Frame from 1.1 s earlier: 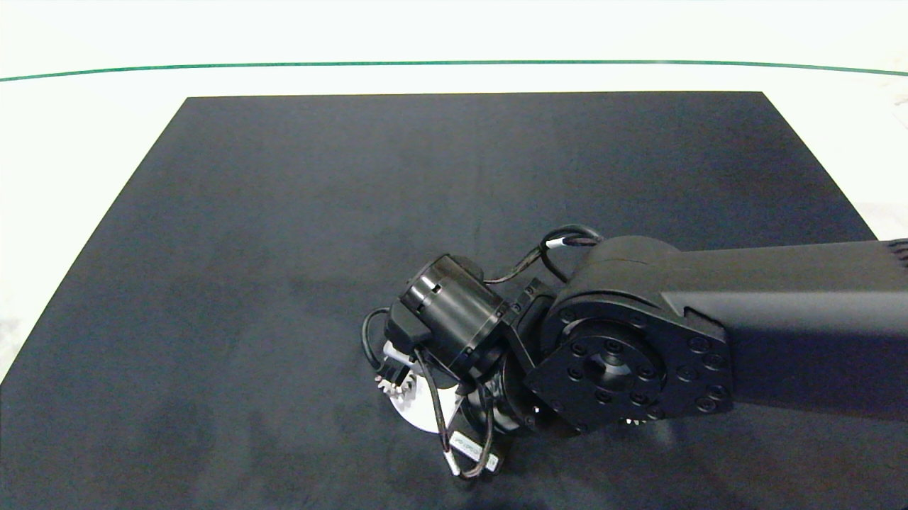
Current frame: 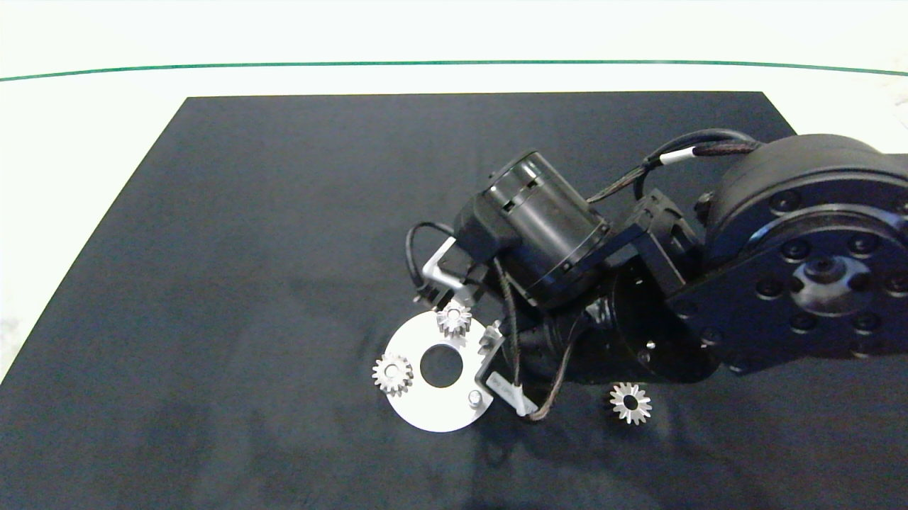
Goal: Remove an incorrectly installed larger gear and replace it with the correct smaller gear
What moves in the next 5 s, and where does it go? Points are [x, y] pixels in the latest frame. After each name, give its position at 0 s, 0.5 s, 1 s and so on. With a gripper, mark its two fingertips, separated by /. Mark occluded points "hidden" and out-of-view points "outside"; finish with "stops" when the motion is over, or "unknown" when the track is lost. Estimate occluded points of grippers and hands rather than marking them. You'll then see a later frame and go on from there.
small silver gear: [630, 402] [630, 402] [630, 402] [630, 402] [630, 402] [630, 402] [630, 402] [630, 402] [629, 402] [620, 402] [585, 393]
robot's right gripper: [496, 352]/[513, 328] [557, 336]/[573, 318] [542, 357]/[594, 301] [563, 377]/[618, 312] [612, 430]/[672, 361] [602, 430]/[652, 375] [601, 417]/[643, 377] [606, 416]/[638, 385] [610, 412]/[634, 390] [610, 406]/[624, 393] [577, 396]/[589, 382]

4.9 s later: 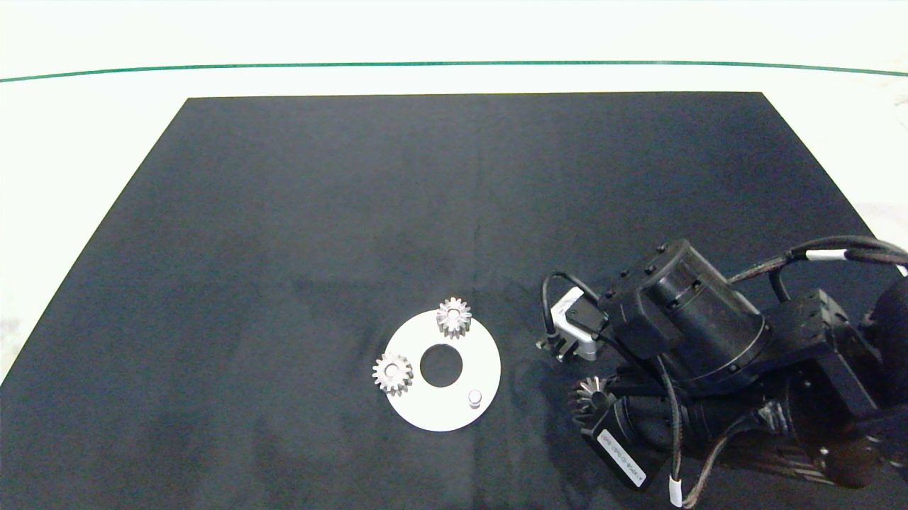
small silver gear: [593, 399] [529, 381] [490, 391] hidden hidden hidden hidden hidden hidden hidden hidden
robot's right gripper: [584, 403]/[596, 390] [523, 382]/[535, 366] [485, 400]/[497, 383] [482, 405]/[493, 389] [477, 402]/[488, 387] [474, 404]/[485, 388] stops

